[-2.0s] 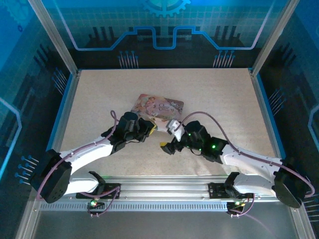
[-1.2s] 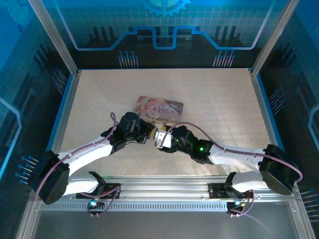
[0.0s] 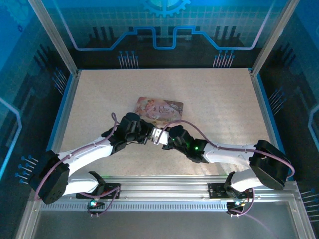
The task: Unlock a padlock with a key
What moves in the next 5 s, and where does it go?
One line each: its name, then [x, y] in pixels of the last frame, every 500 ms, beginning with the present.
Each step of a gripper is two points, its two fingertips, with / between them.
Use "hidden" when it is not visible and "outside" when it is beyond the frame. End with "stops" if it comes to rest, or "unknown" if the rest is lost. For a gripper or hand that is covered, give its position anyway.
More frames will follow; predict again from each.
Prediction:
robot's left gripper: [155, 128]/[155, 127] [154, 128]/[155, 127] [154, 128]/[155, 127] [154, 128]/[155, 127] [154, 127]/[154, 127] [153, 128]/[153, 128] [153, 133]/[153, 133] [152, 136]/[155, 130] [144, 137]/[149, 129] [142, 138]/[148, 130] [133, 135]/[139, 127]
robot's right gripper: [161, 131]/[161, 130] [161, 130]/[161, 130] [161, 130]/[161, 130] [160, 130]/[160, 130] [159, 130]/[160, 130] [159, 131]/[159, 131] [159, 136]/[159, 136] [161, 138]/[161, 138] [161, 139]/[161, 139] [159, 138]/[159, 138] [158, 137]/[160, 138]

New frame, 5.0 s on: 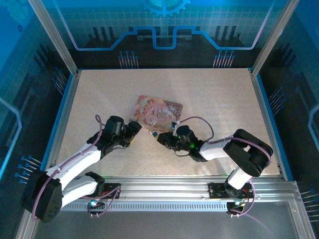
small silver key: [157, 138] [152, 140] [150, 139] [149, 138] [153, 137] [157, 136] stops
robot's left gripper: [132, 135]/[139, 127] [122, 125]/[131, 115] [126, 114]/[136, 108] [129, 120]/[136, 116] [133, 128]/[139, 124] [135, 133]/[141, 129] stops
robot's right gripper: [158, 137]/[160, 138] [164, 138]/[169, 141] [165, 134]/[172, 137] [163, 130]/[171, 133] [167, 123]/[175, 126] [167, 118]/[174, 121] [170, 126]/[177, 127] [164, 131]/[168, 131] [163, 130]/[165, 130] stops

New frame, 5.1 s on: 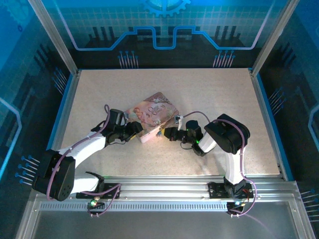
small blue padlock: [159, 133] [161, 132] [162, 130] [163, 127] [169, 128] [177, 132] [184, 141] [188, 148] stops
small silver key: [158, 136] [159, 136] [160, 134] [160, 130] [167, 131] [175, 136] [184, 145] [189, 153] stops
robot's left gripper: [134, 133]/[141, 129] [135, 133]/[142, 129] [135, 134]/[142, 129] [135, 134]/[142, 129] [129, 135]/[139, 128] [117, 128]/[129, 121] [115, 130]/[128, 123] [114, 129]/[128, 123] [114, 130]/[127, 123] [115, 130]/[128, 123] [108, 126]/[121, 117]
robot's right gripper: [163, 130]/[164, 130] [166, 129]/[166, 129] [166, 127]/[166, 128] [167, 125]/[167, 125] [175, 125]/[175, 125] [181, 127]/[181, 127] [188, 141]/[189, 141] [190, 146]/[190, 146] [187, 147]/[187, 147] [186, 144]/[189, 143] [189, 128]/[194, 127]

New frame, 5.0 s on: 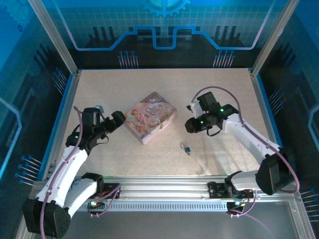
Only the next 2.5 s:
robot's left gripper: [107, 126]/[121, 117] [86, 119]/[101, 109] [86, 123]/[103, 116] [90, 115]/[108, 111] [97, 118]/[114, 116] [100, 109]/[117, 108]
robot's right gripper: [189, 128]/[194, 127] [203, 114]/[215, 114] [208, 117]/[225, 117] [207, 115]/[224, 115] [206, 114]/[223, 112] [206, 113]/[222, 111]

